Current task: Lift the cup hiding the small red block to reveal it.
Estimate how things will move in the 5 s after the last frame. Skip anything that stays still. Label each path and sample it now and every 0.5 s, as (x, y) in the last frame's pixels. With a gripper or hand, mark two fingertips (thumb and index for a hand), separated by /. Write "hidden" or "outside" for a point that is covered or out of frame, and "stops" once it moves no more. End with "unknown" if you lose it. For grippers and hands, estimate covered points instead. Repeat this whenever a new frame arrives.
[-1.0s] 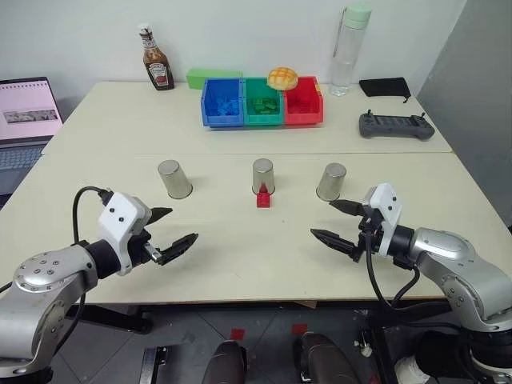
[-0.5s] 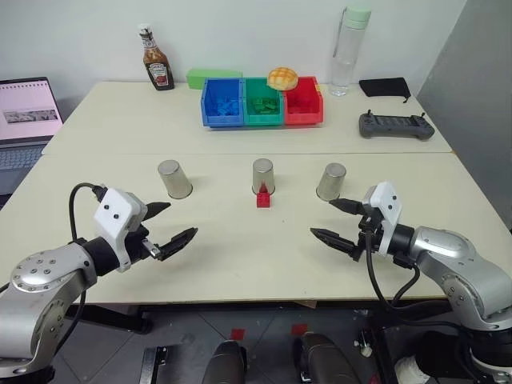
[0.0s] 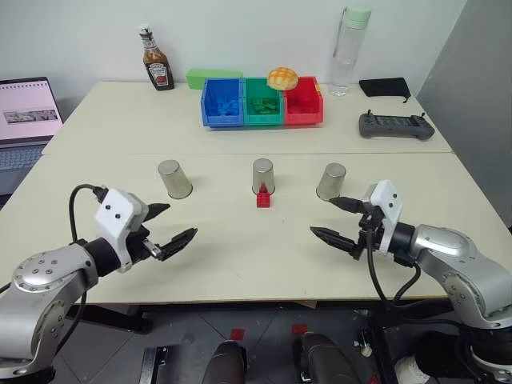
metal cup: (263, 176) (263, 176) (258, 174) (265, 192) (182, 175) (178, 177) (180, 176) (180, 176) (184, 177) (152, 160) (138, 169)
metal cup: (175, 178) (175, 178) (175, 178) (175, 178) (257, 176) stops
small red block: (263, 200) (263, 200) (263, 200) hidden hidden hidden hidden hidden hidden (186, 184) (186, 184)
left gripper: (198, 229)/(170, 206) (184, 235)/(155, 214) (174, 234)/(142, 214) (175, 234)/(144, 214) (178, 235)/(148, 214) (178, 221)/(147, 203) (181, 193)/(150, 180) (196, 177)/(166, 165) (201, 174)/(173, 164) (168, 155)/(140, 148) (154, 158)/(123, 154)
right gripper: (310, 227)/(328, 200) (315, 227)/(334, 201) (319, 227)/(337, 201) (317, 229)/(335, 202) (314, 230)/(332, 202) (298, 224)/(316, 195) (273, 221)/(288, 190) (263, 220)/(279, 188) (260, 219)/(276, 186) (257, 215)/(273, 182) (256, 213)/(271, 181)
hand on the left: outside (494, 173)/(485, 162) (268, 169)/(245, 162) (275, 196)/(248, 190) (189, 178)/(155, 170) (226, 120)/(198, 94) outside outside outside outside outside
hand on the right: outside outside outside (156, 179)/(138, 161) (262, 186)/(247, 186) (288, 125)/(270, 107) outside outside outside outside outside

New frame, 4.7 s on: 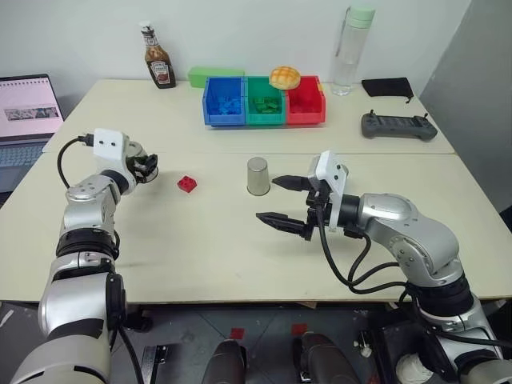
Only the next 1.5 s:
metal cup: (140, 162) (136, 174) (133, 182) (130, 184)
left gripper: (157, 156)/(128, 150) (153, 160)/(119, 157) (155, 155)/(118, 148) (168, 166)/(134, 148)
right gripper: (256, 214)/(271, 181) (255, 213)/(271, 181) (256, 206)/(273, 174) (262, 199)/(280, 166)

